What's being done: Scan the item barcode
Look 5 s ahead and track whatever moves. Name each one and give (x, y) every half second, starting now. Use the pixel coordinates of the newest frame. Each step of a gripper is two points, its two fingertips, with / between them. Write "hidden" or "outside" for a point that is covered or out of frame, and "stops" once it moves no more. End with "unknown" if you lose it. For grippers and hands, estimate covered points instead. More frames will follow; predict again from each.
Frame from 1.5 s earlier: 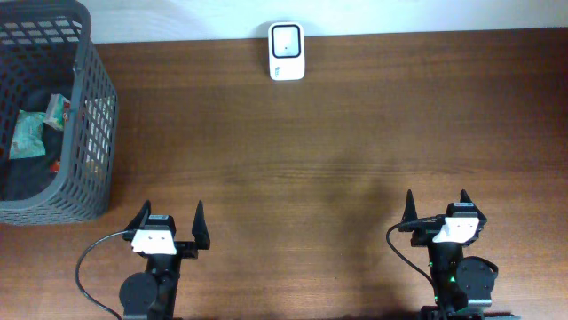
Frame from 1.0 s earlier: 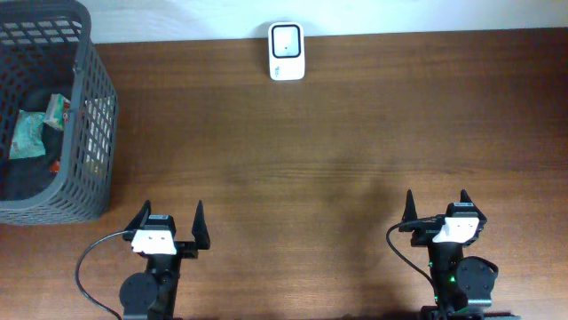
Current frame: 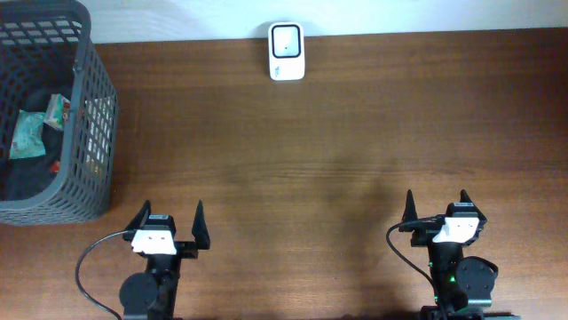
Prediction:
robot's left gripper: (150, 202)/(198, 203) (150, 202)/(198, 203) (150, 202)/(198, 203) (150, 202)/(198, 203) (150, 202)/(198, 203) (150, 202)/(198, 203) (150, 202)/(198, 203) (150, 202)/(198, 203) (160, 190)/(210, 201) (155, 123)/(216, 163) (174, 81)/(218, 87)

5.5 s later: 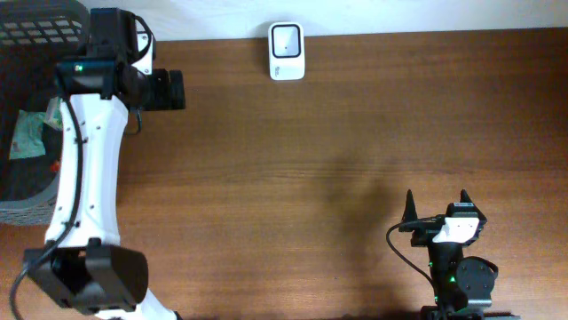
robot's left gripper: (128, 96)/(177, 93) (136, 89)/(182, 85) (113, 86)/(159, 78) (114, 100)/(159, 93) (110, 99)/(153, 90) (31, 51)/(89, 32) (23, 109)/(69, 86) (31, 130)/(69, 110) (44, 150)/(83, 128) (47, 162)/(81, 140) (33, 161)/(65, 140)

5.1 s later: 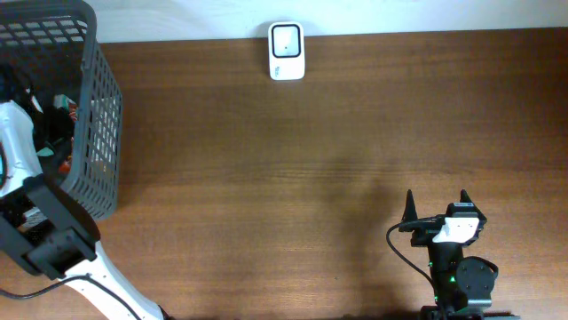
white tube with gold cap: (102, 135) (91, 134) (67, 103) (39, 49) (113, 42) (229, 64) (241, 96) (256, 129) (261, 147) stops
robot's left gripper: (42, 154)/(75, 134) (79, 155)/(108, 141) (88, 129)/(89, 129) (44, 59)/(44, 58) (115, 31)/(116, 31) (280, 91)/(281, 92) (290, 110)/(290, 110) (250, 151)/(251, 150) (227, 122)/(268, 123) outside/(24, 11) (37, 122)/(63, 111)

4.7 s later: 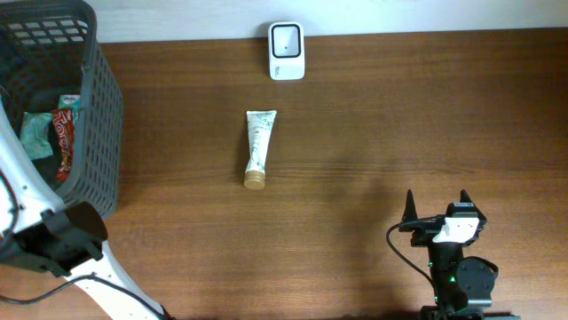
red snack bar: (65, 144) (65, 144) (47, 100) (31, 49) (149, 49) (272, 107) (304, 149) (306, 156) stops
robot's left gripper: outside/(8, 46) (55, 146)/(80, 137) (73, 137)/(73, 137) (39, 51)/(39, 51) (131, 26)/(131, 26) (293, 120)/(293, 120) (295, 144)/(302, 144) (275, 98)/(294, 98) (3, 21)/outside outside/(41, 60) (31, 119)/(60, 120)

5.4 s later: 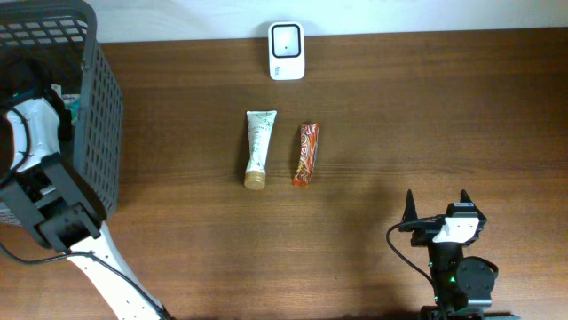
teal soft packet: hidden (35, 92) (54, 18) (169, 49) (278, 116) (284, 148) stops
robot's left gripper: (30, 134)/(58, 135) (37, 102)/(37, 102) (30, 3)/(30, 3) (182, 43)/(183, 43) (290, 117)/(293, 117) (277, 133)/(286, 133) outside outside/(2, 23) (13, 76)/(53, 67) (63, 98)/(92, 95) (79, 113)/(79, 113)

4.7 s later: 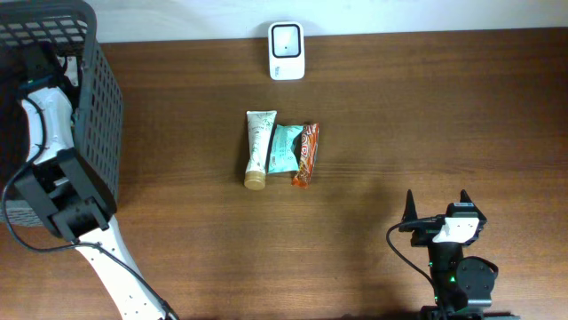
small green tissue pack: (69, 109) (63, 116) (44, 20) (261, 36) (350, 132) (345, 147) (343, 156) stops
robot's left gripper: (69, 104)/(90, 101) (68, 106)/(68, 106) (37, 2)/(37, 2) (268, 24)/(268, 24) (359, 121)/(359, 121) (333, 132)/(355, 134) (225, 76)/(273, 66) (192, 73)/(241, 68) (185, 79)/(233, 74) (185, 79)/(233, 74) (179, 79)/(227, 73)

